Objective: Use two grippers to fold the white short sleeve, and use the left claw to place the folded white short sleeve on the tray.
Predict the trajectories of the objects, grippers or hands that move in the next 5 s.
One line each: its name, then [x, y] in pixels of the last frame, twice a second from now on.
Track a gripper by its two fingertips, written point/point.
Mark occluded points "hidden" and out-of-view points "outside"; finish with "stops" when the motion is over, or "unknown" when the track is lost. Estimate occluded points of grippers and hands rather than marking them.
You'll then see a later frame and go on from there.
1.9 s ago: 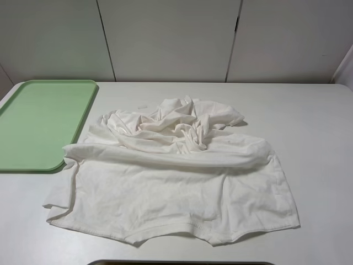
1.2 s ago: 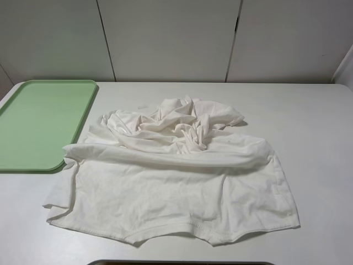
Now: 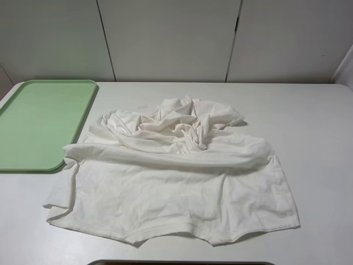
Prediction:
left gripper: outside outside [21, 115]/[11, 127] [51, 147]/[39, 157] [83, 167]/[70, 171] [97, 165]/[84, 165] [95, 158]/[81, 156] [92, 160]/[79, 158] [93, 170]/[80, 168] [94, 177]/[80, 174] [94, 182]/[80, 180]
right gripper: outside outside [258, 107]/[265, 116] [236, 134]/[244, 141] [230, 153]/[245, 157] [235, 155]/[256, 158] [231, 160]/[250, 164] [228, 171]/[244, 173] [230, 176]/[245, 178] [234, 181]/[248, 183] [238, 185]/[252, 188]

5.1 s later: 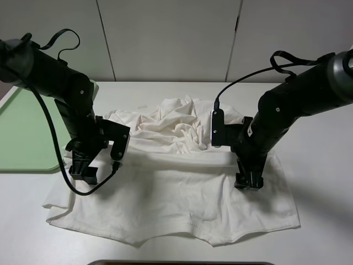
white short-sleeve shirt: [175, 172] [175, 175] [175, 176] [176, 173] [176, 159] [172, 139] [172, 113] [177, 77] [184, 64] [187, 59] [192, 61]
left gripper: [94, 182]/[80, 179] [96, 169]/[77, 178] [98, 167]/[77, 178] [93, 159]/[73, 171] [79, 133]/[47, 148] [60, 114]/[13, 137] [42, 89]/[0, 115] [19, 33]/[0, 61] outside outside outside
right gripper: [237, 185]/[252, 189] [236, 173]/[251, 189] [236, 169]/[252, 190] [241, 165]/[259, 186] [254, 141]/[280, 168] [268, 120]/[304, 155] [285, 89]/[331, 123] [311, 34]/[350, 65] outside outside outside

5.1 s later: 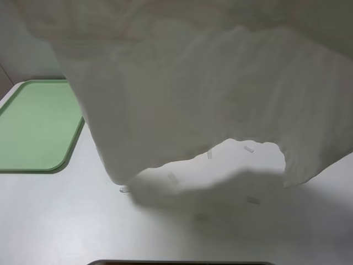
white short-sleeve shirt: [193, 62] [187, 86] [187, 103] [187, 110] [190, 102] [194, 103] [196, 116] [197, 130] [199, 143] [202, 151] [208, 153]
left gripper: outside outside outside outside [68, 26]/[48, 51] [98, 46]/[89, 69] [108, 73]/[103, 93] [110, 100]/[104, 116] [115, 120]/[109, 130] [116, 125]/[110, 136] [114, 131]/[109, 141]
right gripper: outside outside outside outside [298, 16]/[313, 57] [279, 29]/[288, 66] [270, 53]/[279, 87] [269, 84]/[280, 114] [276, 113]/[288, 138] [283, 136]/[293, 156] [289, 145]/[297, 161]

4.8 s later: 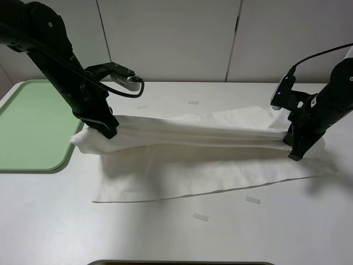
white short-sleeve shirt: [203, 152] [217, 156] stops
left gripper: [117, 125]/[111, 137] [109, 144]/[104, 150] [114, 141]/[109, 146] [129, 128]/[124, 133] [145, 115]/[140, 121] [145, 115]/[140, 121] [145, 115]/[140, 121] [145, 115]/[140, 121] [145, 115]/[140, 121] [145, 115]/[140, 121] [162, 127]/[158, 133]
right gripper: [285, 141]/[294, 159] [299, 154]/[304, 164] [303, 146]/[306, 155] [323, 134]/[327, 145] [343, 123]/[348, 134] outside outside outside outside outside outside

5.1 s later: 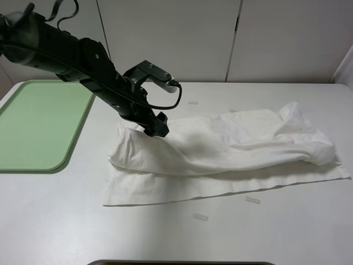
left gripper: [168, 131]/[164, 137] [184, 151]/[179, 157] [186, 174]/[180, 180] [182, 191]/[175, 197] [195, 147]/[188, 153] [165, 89]/[156, 100] outside outside outside outside outside

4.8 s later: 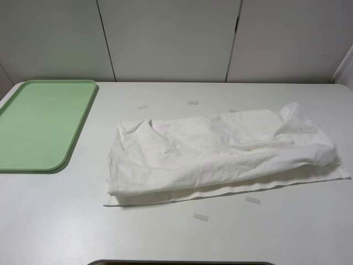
right gripper: outside outside outside [334, 99]/[340, 106] [306, 127]/[333, 128] [294, 144]/[331, 142] [297, 146]/[332, 144] [298, 145]/[332, 144] [302, 144]/[335, 143] [304, 144]/[336, 142] [302, 144]/[331, 143]

